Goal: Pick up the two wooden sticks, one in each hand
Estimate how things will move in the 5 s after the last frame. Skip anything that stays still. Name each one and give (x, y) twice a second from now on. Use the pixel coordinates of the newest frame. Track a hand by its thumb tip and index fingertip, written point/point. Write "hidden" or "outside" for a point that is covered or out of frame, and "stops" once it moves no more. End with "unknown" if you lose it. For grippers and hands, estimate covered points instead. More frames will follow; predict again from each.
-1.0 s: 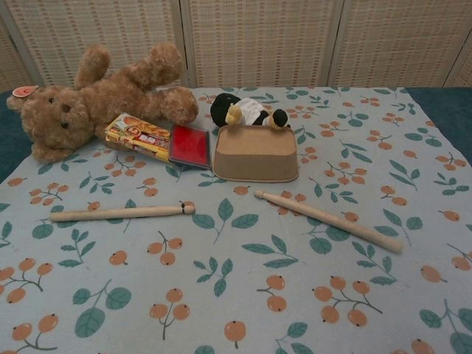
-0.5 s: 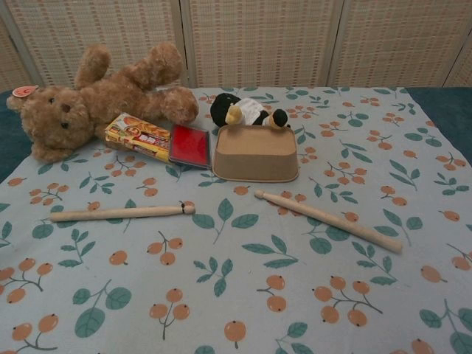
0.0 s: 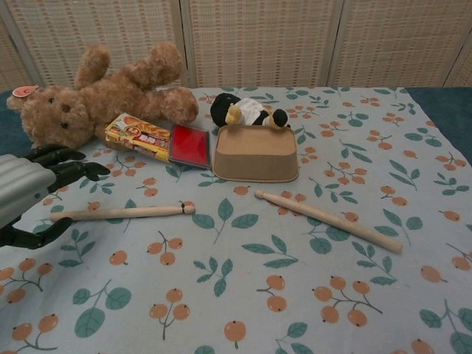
wooden drumstick with black band: (122, 213) (122, 213) (120, 214) (118, 215) (105, 204) (80, 193) (62, 186) (60, 184) (55, 181) stops
plain wooden drumstick: (328, 219) (328, 219) (328, 219) (328, 219) (328, 219) (328, 219) (328, 219) (329, 218) (328, 218) (328, 232) (329, 230)
left robot hand: (70, 220)/(109, 172) (104, 227)/(135, 192) (105, 224)/(122, 208) (105, 223)/(114, 210) (94, 211)/(103, 198) (64, 203)/(76, 187) (46, 196)/(58, 181) (44, 195)/(56, 179) (39, 192)/(51, 175) stops
right robot hand: outside outside outside outside outside (430, 231)/(400, 190) (381, 241)/(358, 206) (367, 237)/(345, 207) (358, 240)/(341, 214) (360, 237)/(351, 225) (358, 242)/(352, 226)

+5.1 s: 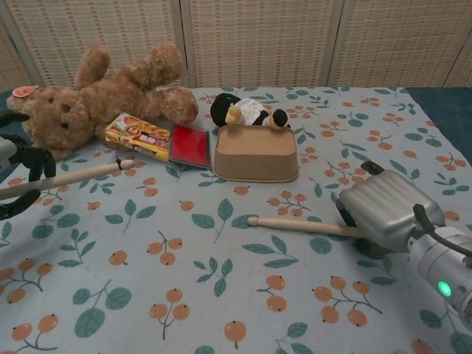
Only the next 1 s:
wooden drumstick with black band: (54, 181) (83, 161) (125, 156)
plain wooden drumstick: (329, 229) (303, 194) (269, 168)
left robot hand: (38, 192)/(49, 176) (62, 176)/(72, 159) (103, 173)/(113, 155)
right robot hand: (358, 243)/(352, 226) (342, 214)/(335, 196) (316, 196)/(310, 175)

